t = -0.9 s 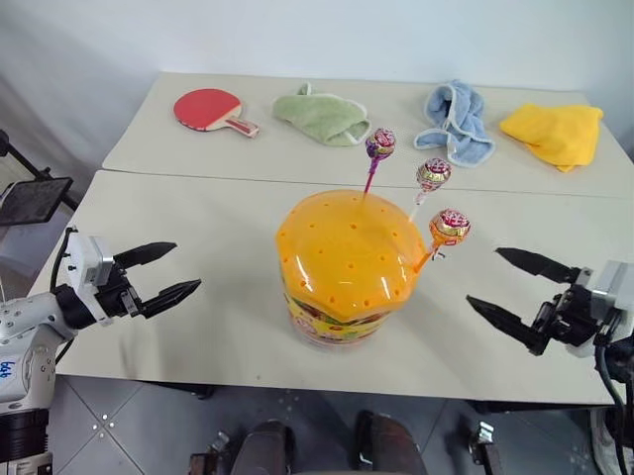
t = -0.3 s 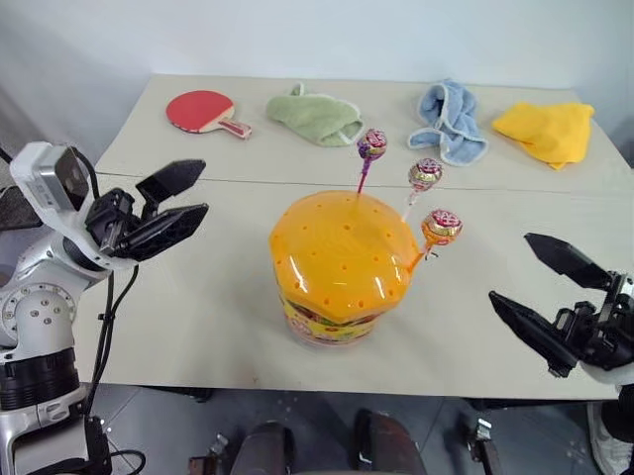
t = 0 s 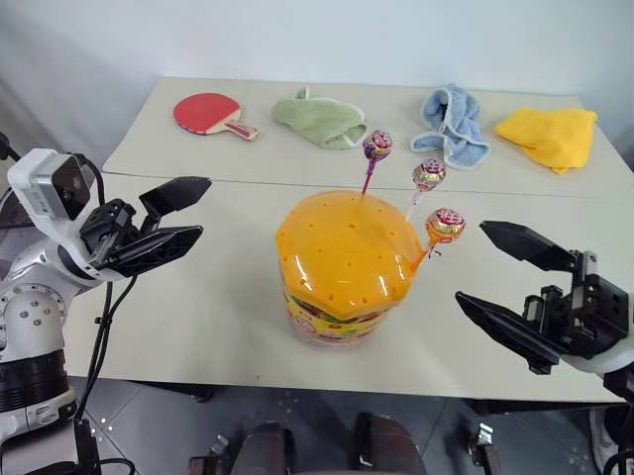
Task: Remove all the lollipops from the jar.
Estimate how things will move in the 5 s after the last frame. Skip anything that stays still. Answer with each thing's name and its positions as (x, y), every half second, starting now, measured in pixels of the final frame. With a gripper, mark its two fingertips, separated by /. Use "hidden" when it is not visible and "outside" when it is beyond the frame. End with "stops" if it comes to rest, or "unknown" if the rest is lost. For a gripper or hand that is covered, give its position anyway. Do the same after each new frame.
orange lollipop: (441, 232) (448, 236) (480, 210) (538, 267) (515, 315) (513, 319) (511, 323) (513, 326) (501, 318) stops
lollipop with white stick: (426, 182) (433, 184) (436, 183) (432, 183) (429, 182) (447, 168) (465, 153) (580, 113) (561, 286) (551, 298) (551, 302)
left gripper: (211, 181)/(203, 229) (217, 190)/(206, 240) (227, 187)/(213, 248) (239, 214)/(218, 285) (234, 195)/(221, 261) (235, 181)/(223, 244) (236, 167)/(225, 227) (242, 160)/(221, 229) (245, 189)/(219, 260) (227, 165)/(222, 212) (239, 171)/(239, 211)
right gripper: (479, 224)/(456, 294) (425, 215)/(413, 262) (451, 218)/(448, 224) (529, 270)/(526, 274) (523, 265)/(504, 284) (489, 228)/(476, 241) (455, 190)/(448, 199) (528, 140)/(524, 145) (542, 275)/(538, 283) (468, 166)/(457, 195) (371, 161)/(365, 193)

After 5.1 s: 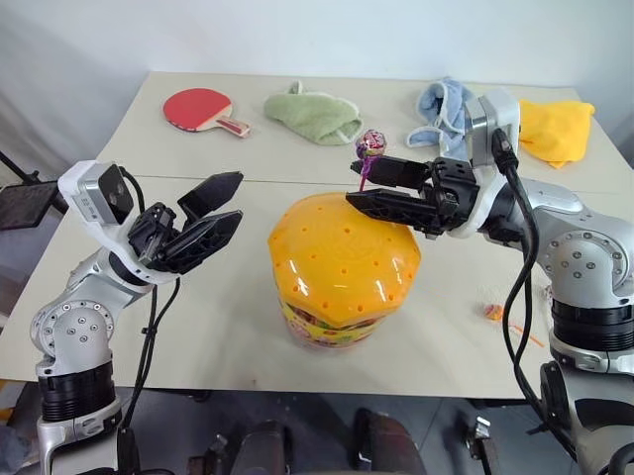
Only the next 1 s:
purple lollipop: (369, 153) (364, 150) (507, 216)
left gripper: (243, 174)/(243, 213) (245, 169)/(241, 211) (249, 191)/(225, 255)
right gripper: (351, 165)/(346, 197) (350, 172)/(347, 179) (499, 233)/(496, 238)

